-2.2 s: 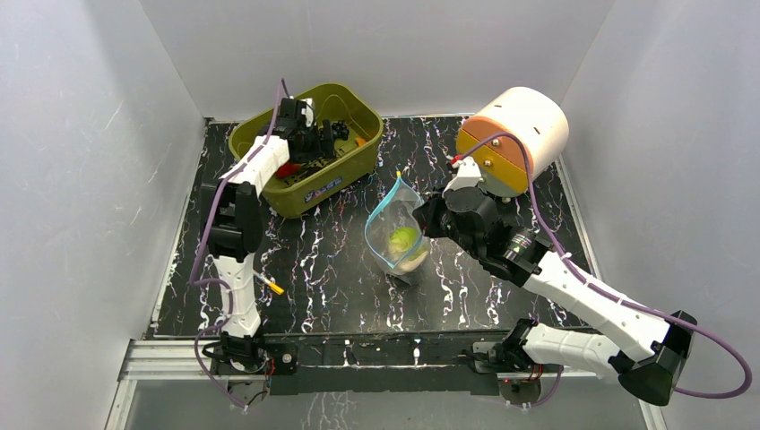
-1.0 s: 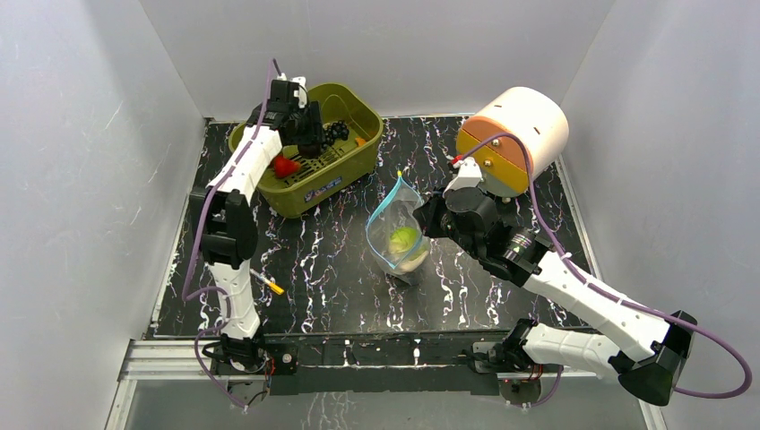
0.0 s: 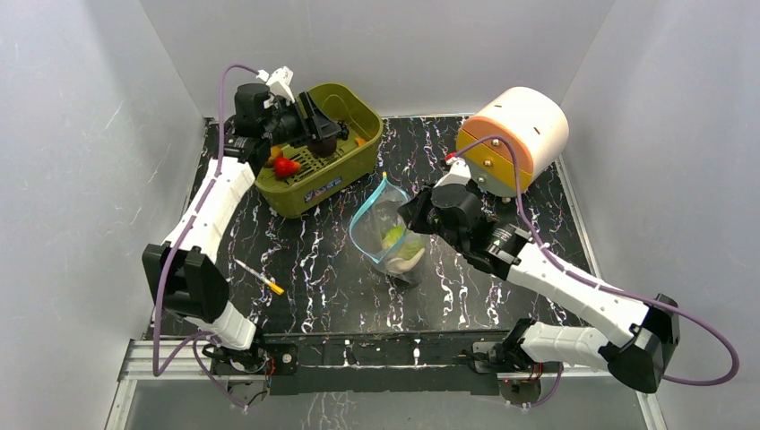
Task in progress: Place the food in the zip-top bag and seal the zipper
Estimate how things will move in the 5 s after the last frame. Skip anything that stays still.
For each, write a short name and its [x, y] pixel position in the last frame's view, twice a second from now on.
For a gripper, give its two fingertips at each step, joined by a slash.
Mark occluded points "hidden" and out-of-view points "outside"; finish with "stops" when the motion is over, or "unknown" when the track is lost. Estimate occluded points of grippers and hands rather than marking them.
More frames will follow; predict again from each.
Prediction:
clear zip-top bag with blue zipper: [389, 232] [386, 230] [384, 230] [383, 230] [379, 227] [375, 223] [377, 223] [379, 223] [381, 226] [383, 229] [388, 231]
dark purple round fruit: [322, 145] [348, 167] [361, 183] [361, 194] [366, 221] [371, 247] [372, 247] [373, 247] [378, 251] [382, 254] [389, 258]
robot's left gripper: [326, 132]/[339, 128] [362, 156]/[371, 151] [370, 173]/[379, 168] [369, 181]/[379, 177] [366, 184]/[381, 178] [352, 168]/[372, 166] [354, 188]/[371, 190] [366, 200]/[366, 200] [371, 182]/[377, 183] [332, 152]/[351, 152] [311, 147]/[333, 145]
robot's right gripper: [401, 208]/[401, 208] [387, 204]/[387, 204] [385, 197]/[385, 197] [384, 197]/[384, 197] [384, 195]/[384, 195] [393, 192]/[393, 192] [394, 190]/[394, 190] [392, 196]/[392, 196] [390, 200]/[390, 200] [400, 204]/[400, 204] [404, 205]/[404, 205]

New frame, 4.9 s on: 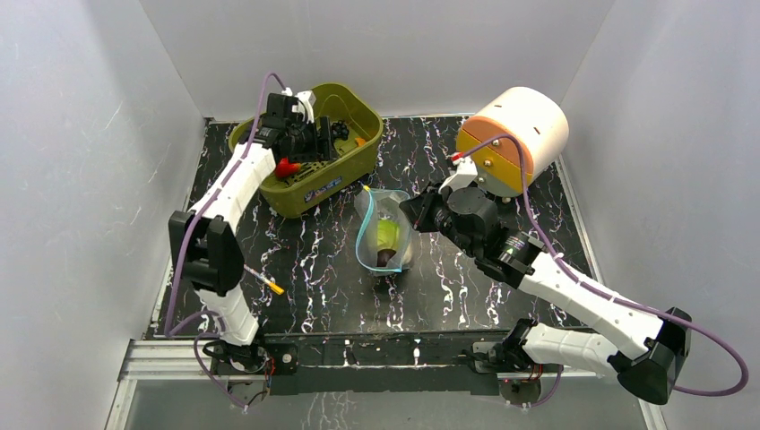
clear zip-top bag with blue zipper: [385, 230] [396, 232] [401, 232] [412, 239] [400, 236] [394, 239] [399, 233] [406, 225] [419, 226] [411, 235] [402, 232]
dark purple round fruit: [386, 257] [395, 260] [403, 258] [419, 262] [406, 261] [404, 263] [406, 257] [412, 250] [426, 252] [417, 264] [404, 263]
bunch of dark grapes: [332, 133] [332, 133] [332, 133] [332, 133] [332, 133] [332, 133] [332, 134] [329, 133] [324, 118] [325, 127] [336, 158]
green round vegetable: [388, 235] [406, 243] [412, 240] [417, 240] [404, 240] [400, 243] [403, 237] [411, 228] [430, 232] [421, 242] [411, 242]
pale white food piece: [403, 253] [416, 262] [425, 258] [439, 255] [424, 254] [418, 258] [422, 251] [431, 244] [447, 247] [435, 258] [423, 262]
robot's left gripper: [318, 158]/[338, 156] [313, 149]/[335, 148] [310, 158]/[332, 156] [306, 136]/[326, 134] [313, 139]/[333, 139] [320, 139]/[337, 139] [325, 139]/[329, 139] [322, 123]/[326, 124] [314, 110]/[319, 110] [316, 131]/[320, 131] [329, 165]/[333, 165]
robot's right gripper: [402, 203]/[402, 203] [412, 202]/[412, 202] [419, 200]/[419, 200] [422, 210]/[422, 210] [406, 203]/[406, 203] [405, 204]/[405, 204] [410, 196]/[410, 196] [422, 193]/[422, 193] [441, 193]/[441, 193] [424, 202]/[424, 202] [423, 196]/[423, 196]

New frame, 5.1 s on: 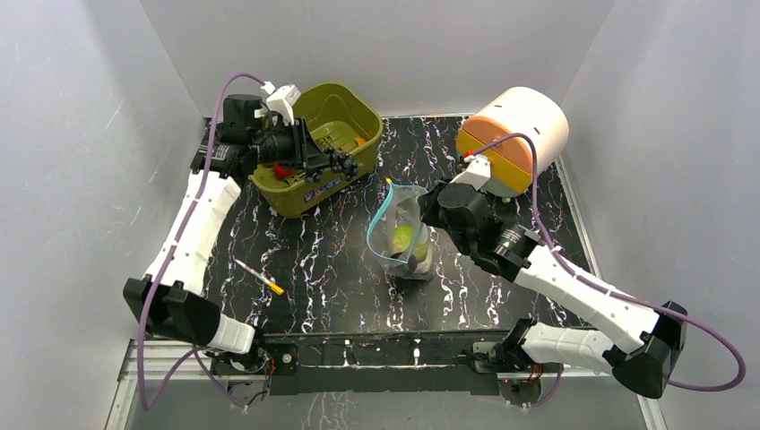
clear zip-top bag with blue zipper: [401, 232] [399, 227] [393, 229] [387, 230] [381, 233] [376, 234] [375, 229] [374, 225] [374, 222] [381, 229] [388, 236]
dark purple round fruit: [403, 263] [400, 258] [396, 258] [391, 259] [383, 259] [372, 260] [367, 259] [361, 258] [359, 258] [374, 262] [390, 266]
bunch of dark grapes: [337, 163] [368, 187] [371, 195] [372, 203] [371, 214] [367, 225] [366, 225] [366, 224] [367, 224] [377, 227] [388, 230]
green round vegetable: [410, 242] [411, 239] [407, 240] [404, 242] [399, 245] [393, 245] [387, 239] [381, 232] [378, 228] [391, 238] [404, 248]
pale white food piece: [422, 263] [419, 260] [416, 260] [413, 259] [407, 262] [399, 268] hidden hidden hidden hidden [407, 276]
robot's left gripper: [325, 159]/[329, 160] [353, 181]/[356, 182] [365, 197]/[367, 198] [385, 206]/[388, 208] [384, 207]/[386, 209] [374, 202]/[381, 206] [348, 196]/[372, 203] [335, 208]/[353, 212] [359, 203]/[359, 203] [373, 187]/[373, 187] [370, 186]/[377, 187]
robot's right gripper: [421, 198]/[421, 198] [419, 188]/[419, 188] [414, 187]/[414, 187] [413, 187]/[413, 187] [400, 197]/[400, 197] [389, 200]/[389, 200] [394, 201]/[394, 201] [392, 201]/[392, 201] [396, 201]/[396, 201] [407, 202]/[407, 202] [414, 208]/[414, 208]

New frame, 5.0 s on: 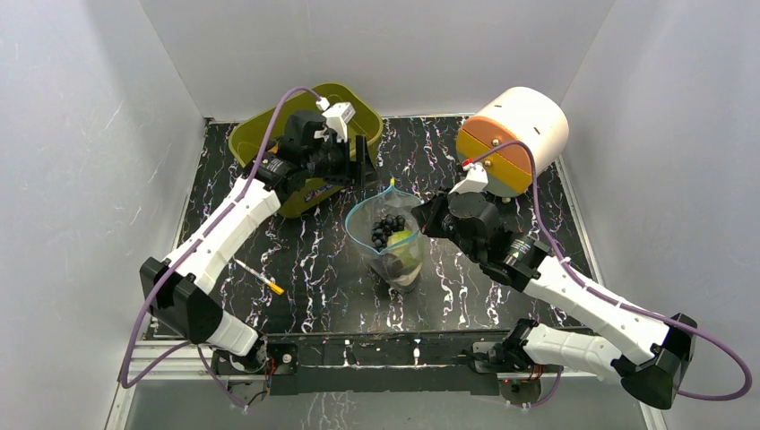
small orange fruit: [271, 156] hidden hidden [271, 156] [271, 156] [271, 156] hidden hidden hidden hidden [305, 127]
robot's left gripper: [360, 174]/[380, 177] [314, 148]/[344, 150] [280, 150]/[310, 149] [257, 145]/[283, 144] [264, 150]/[289, 150] [265, 151]/[291, 152] [266, 151]/[290, 152] [275, 154]/[290, 155] [278, 137]/[292, 136] [286, 137]/[300, 136] [307, 143]/[320, 141]

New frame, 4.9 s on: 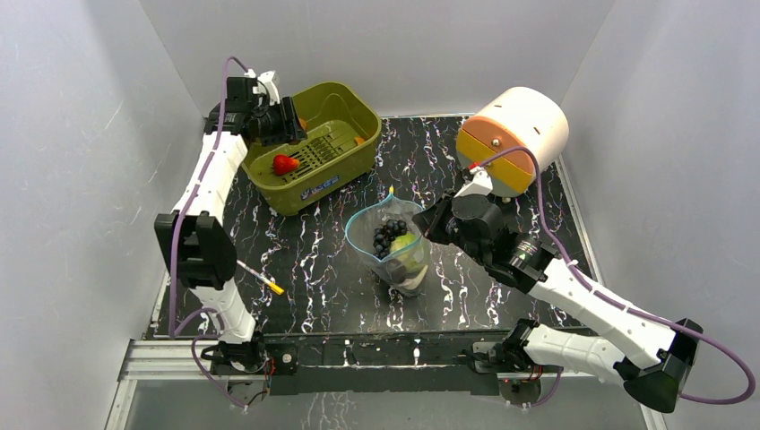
small orange fruit: [298, 125] [333, 142] [365, 170] [379, 197] [383, 218] [382, 241] [382, 247] stops
robot's left gripper: [293, 139]/[307, 136] [330, 153]/[342, 154] [363, 184]/[371, 188] [375, 208]/[381, 213] [375, 216]/[384, 224] [372, 213]/[385, 223] [362, 180]/[381, 189] [330, 154]/[361, 158] [302, 138]/[329, 132] [266, 152]/[286, 143] [267, 158]/[287, 149]

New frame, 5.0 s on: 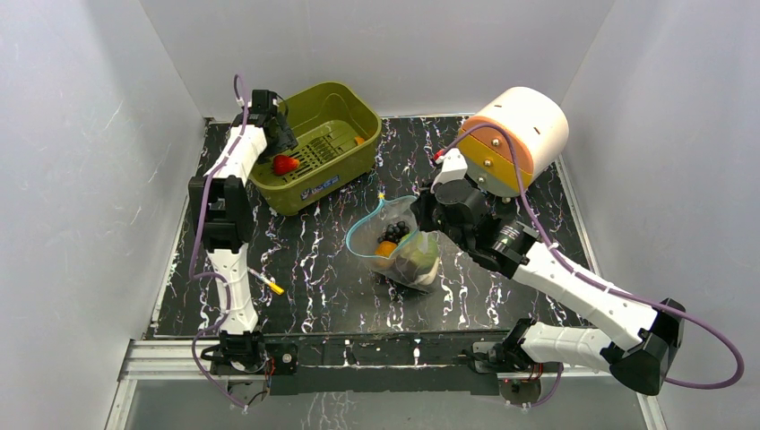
clear zip-top bag with blue zipper: [397, 241] [398, 241] [404, 242] [407, 242] [406, 240] [404, 238] [399, 233] [396, 227] [390, 221] stops
dark purple round fruit: [405, 270] [407, 268] [418, 266] [421, 265] [420, 265] [416, 263] [410, 259] [403, 254] [396, 248] stops
small orange fruit: [386, 251] [388, 251] [392, 253] [396, 255] [395, 255] [392, 253] [388, 246] [384, 241] [380, 232] stops
red-orange fruit: [285, 164] [291, 163] [291, 162] [287, 150] [284, 141] [292, 138] [317, 156] [356, 179] [366, 189] [371, 198] [368, 203]
green round vegetable: [419, 249] [420, 248] [423, 246] [424, 244] [422, 243] [421, 242] [420, 240] [418, 236] [414, 231] stops
pale white food piece: [429, 273] [431, 271] [437, 266] [440, 261] [439, 261] [437, 260] [434, 260] [426, 260] [420, 255] stops
robot's left gripper: [272, 159]/[290, 150] [283, 159]/[291, 155] [282, 159]/[291, 155] [277, 144]/[285, 140] [272, 137]/[281, 132] [280, 129]/[288, 123] [312, 157]/[318, 150] [350, 176]/[356, 170] [360, 187]/[366, 181] [364, 193]/[371, 188] [359, 196]/[373, 186]
robot's right gripper: [413, 205]/[413, 205] [416, 204]/[416, 204] [419, 203]/[419, 203] [419, 204]/[419, 204] [413, 202]/[413, 202] [411, 197]/[411, 197] [409, 187]/[409, 187] [404, 181]/[404, 181] [398, 177]/[398, 177] stops

